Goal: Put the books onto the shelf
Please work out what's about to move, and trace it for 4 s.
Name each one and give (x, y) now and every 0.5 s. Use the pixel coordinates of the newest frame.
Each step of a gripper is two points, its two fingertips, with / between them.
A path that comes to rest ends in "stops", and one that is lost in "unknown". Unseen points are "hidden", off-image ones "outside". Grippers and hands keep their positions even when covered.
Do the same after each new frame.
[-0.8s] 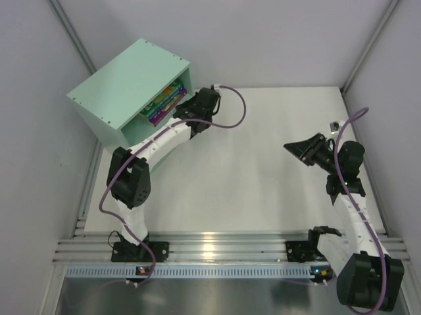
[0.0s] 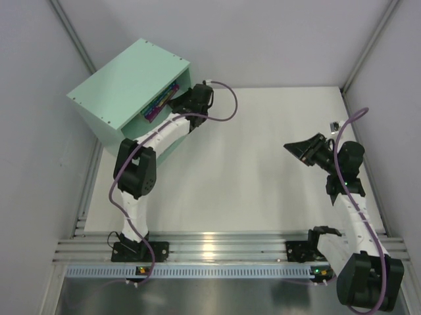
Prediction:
stack of colorful books: (151, 93) (147, 91) (143, 92) (143, 92) (142, 92) (140, 91) hidden hidden hidden
robot's left gripper: (168, 103)/(168, 103) (164, 99)/(164, 99) (160, 101)/(160, 101) (157, 103)/(157, 103) (150, 105)/(150, 105) (148, 105)/(148, 105) (183, 98)/(183, 98) (186, 95)/(214, 102) (185, 134)/(209, 140)
robot's right gripper: (286, 144)/(287, 146) (286, 145)/(287, 146) (286, 144)/(287, 146) (285, 145)/(287, 146) (285, 145)/(287, 146) (286, 145)/(287, 147) (285, 147)/(287, 149) (288, 143)/(302, 149) (296, 142)/(314, 150)

